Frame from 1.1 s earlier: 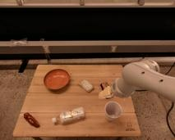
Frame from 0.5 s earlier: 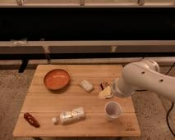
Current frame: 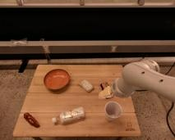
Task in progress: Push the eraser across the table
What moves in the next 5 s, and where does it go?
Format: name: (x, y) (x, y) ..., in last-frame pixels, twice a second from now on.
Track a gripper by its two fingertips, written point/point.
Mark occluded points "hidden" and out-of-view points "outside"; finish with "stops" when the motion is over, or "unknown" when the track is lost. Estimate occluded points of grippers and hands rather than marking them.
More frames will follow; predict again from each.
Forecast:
robot's right gripper: (101, 96)/(122, 97) (101, 96)/(122, 97) (101, 96)/(122, 97) (99, 91)/(121, 90) (106, 83)/(120, 82) (113, 87)/(116, 87) (118, 92)/(119, 92) (118, 96)/(119, 96) (115, 100)/(116, 100) (113, 100)/(114, 100) (113, 98)/(114, 98)

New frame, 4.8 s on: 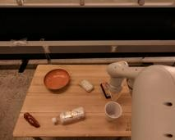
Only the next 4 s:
black eraser with orange label: (106, 90) (106, 89) (103, 86) (100, 82) (96, 78) (92, 75) (91, 73) (88, 71) (86, 69)
robot's right gripper: (113, 99)/(114, 99) (112, 96)/(113, 96) (109, 94)/(110, 94) (104, 90)/(105, 90) (101, 83)/(102, 82) (100, 82)/(101, 82) (98, 80)/(99, 80) (91, 74)/(92, 74) (91, 72)/(92, 72)

